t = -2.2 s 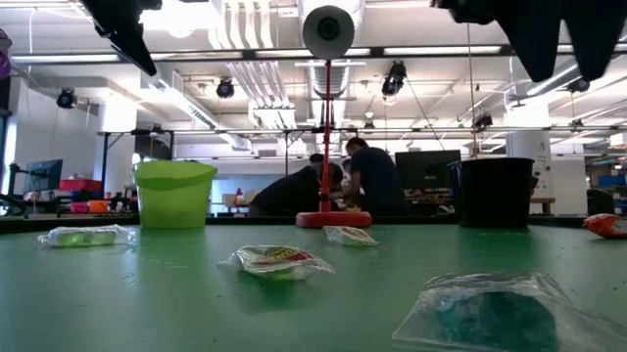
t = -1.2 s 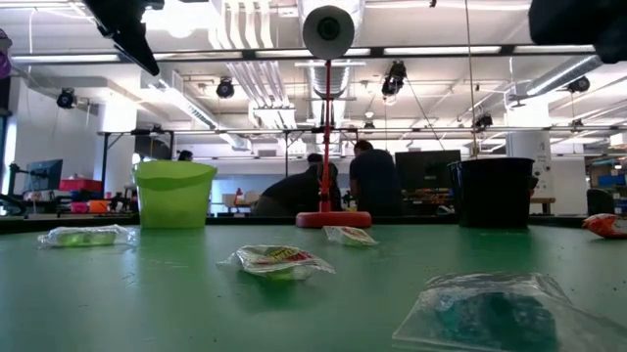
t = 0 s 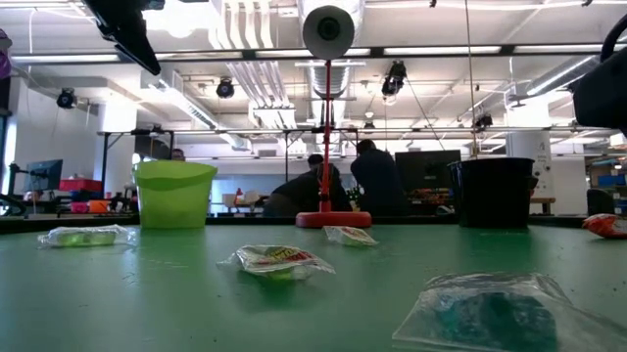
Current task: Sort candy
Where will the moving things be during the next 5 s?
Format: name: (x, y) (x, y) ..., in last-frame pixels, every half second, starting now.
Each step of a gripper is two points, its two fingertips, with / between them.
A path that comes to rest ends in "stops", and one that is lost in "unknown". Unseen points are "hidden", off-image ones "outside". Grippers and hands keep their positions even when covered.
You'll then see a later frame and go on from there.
red wrapped candy: hidden hidden hidden hidden (603, 148) (522, 122) (499, 121) (492, 125) (488, 135) hidden hidden
robot's left gripper: (158, 74)/(159, 72) (158, 74)/(159, 72) (158, 74)/(159, 72) (158, 74)/(159, 71) (158, 74)/(159, 72) (172, 84)/(173, 82) (194, 84)/(196, 82) (212, 80)/(215, 80) (222, 71)/(225, 71) (223, 71)/(226, 70) (219, 83)/(223, 82)
robot's right gripper: outside outside outside outside outside (521, 130)/(521, 130) (497, 113)/(497, 113) (493, 128)/(493, 128) (484, 140)/(488, 140) (480, 148)/(492, 146) (463, 130)/(475, 130)

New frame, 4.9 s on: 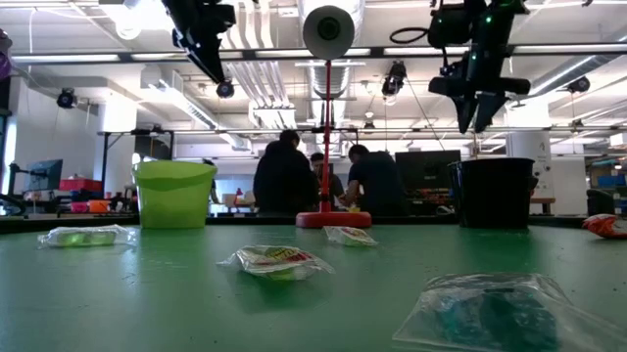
robot's left gripper: (219, 82)/(222, 81) (246, 82)/(246, 77) (232, 77)/(229, 71) (203, 59)/(197, 46) (237, 53)/(226, 44) (228, 41)/(210, 28) (260, 73)/(234, 56) (280, 85)/(246, 68) (302, 142)/(256, 128) (269, 196)/(203, 183) (257, 244)/(189, 239)
robot's right gripper: (464, 132)/(477, 131) (462, 131)/(473, 130) (451, 127)/(462, 130) (436, 106)/(446, 110) (435, 90)/(445, 95) (449, 90)/(458, 96) (467, 92)/(473, 97) (501, 67)/(506, 73) (505, 63)/(509, 69) stops

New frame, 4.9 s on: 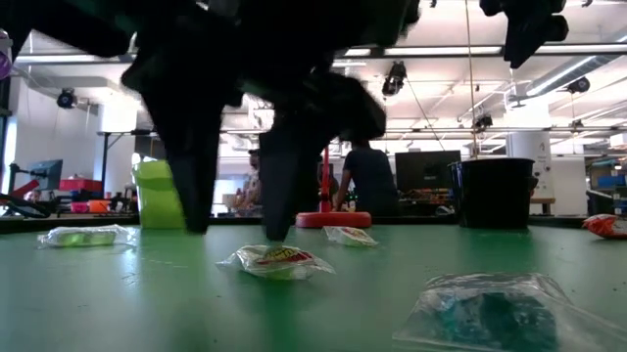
green candy in clear wrapper: (277, 262) (280, 247) (273, 193) (266, 139) (267, 85) (302, 30) (267, 21) (205, 67) (177, 113) hidden hidden
robot's left gripper: (264, 229)/(198, 221) (271, 274)/(212, 278) (256, 270)/(251, 270) (215, 195)/(215, 195) (258, 95)/(258, 95) (288, 39)/(288, 39) (263, 24)/(263, 24) (202, 69)/(202, 69) (175, 113)/(175, 113) (172, 118)/(171, 118) (178, 109)/(178, 108)
robot's right gripper: (508, 60)/(513, 67) (508, 60)/(513, 67) (507, 60)/(512, 67) (506, 60)/(511, 67) (507, 61)/(512, 67) (512, 68)/(516, 74) (515, 72)/(519, 78) (513, 73)/(519, 78) (512, 73)/(519, 79) (512, 73)/(520, 79) (523, 64)/(534, 72)

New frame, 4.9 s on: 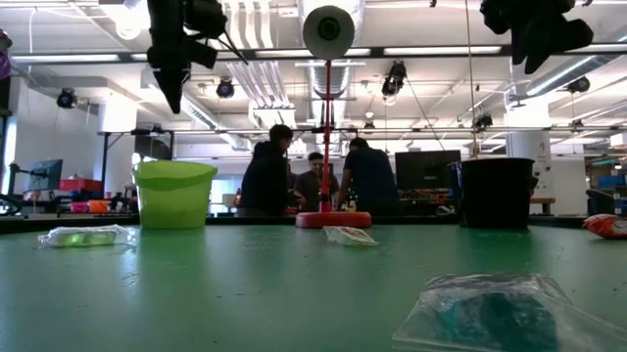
robot's left gripper: (176, 113)/(175, 112) (180, 100)/(180, 99) (187, 101)/(187, 100) (191, 101)/(191, 100) stops
robot's right gripper: (518, 64)/(528, 72) (543, 74)/(558, 80) (617, 106)/outside outside (575, 132)/(587, 138) (555, 130)/(565, 137) (548, 129)/(563, 138) (583, 129)/(612, 139) outside outside outside

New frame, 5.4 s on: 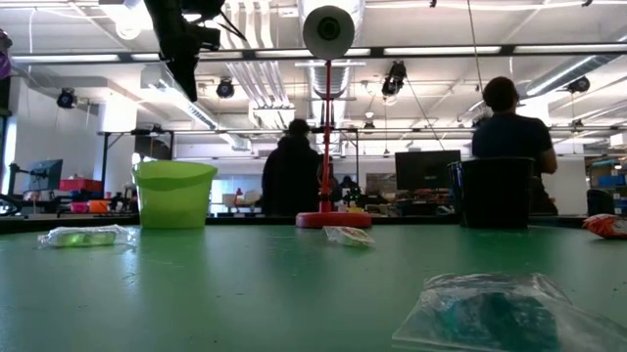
green candy in clear wrapper: hidden hidden (605, 134) (535, 117) (434, 80) (384, 37) (373, 12) (366, 3) (363, 5) (360, 8) (359, 10)
robot's left gripper: (194, 100)/(194, 100) (193, 100)/(194, 100) (191, 101)/(192, 100) (204, 90)/(204, 83) (255, 52)/(254, 34) (295, 18)/outside (322, 6)/outside (346, 13)/outside (355, 22)/outside (360, 14)/outside (361, 11)/outside
robot's right gripper: outside outside outside (541, 139)/(541, 139) (423, 86)/(423, 86) (382, 35)/(382, 35) (375, 9)/(375, 9) (367, 2)/(367, 2) (364, 3)/(364, 3) (362, 8)/(362, 9) (362, 8)/(362, 8)

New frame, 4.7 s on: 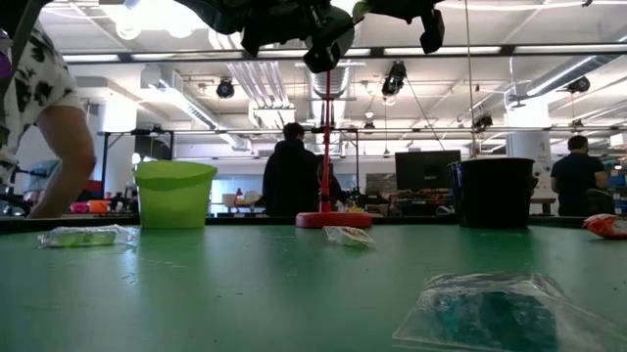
green candy in clear wrapper: (360, 10) (359, 10) (356, 7) (354, 5) (341, 11) (296, 54) (250, 97) (208, 128) (177, 147) hidden hidden
robot's left gripper: (361, 12)/outside (360, 9)/outside (359, 2)/outside outside (346, 1)/(346, 1) (312, 43)/(312, 43) (258, 108)/(258, 108) (200, 128)/(200, 128) (177, 139)/(177, 139) (177, 163)/(177, 163) (178, 147)/(179, 145)
robot's right gripper: (362, 9)/(362, 9) (362, 7)/(362, 7) (361, 4)/(361, 5) outside/(359, 6) outside/(368, 0) outside/(378, 1) outside/(378, 3) outside/(378, 7) stops

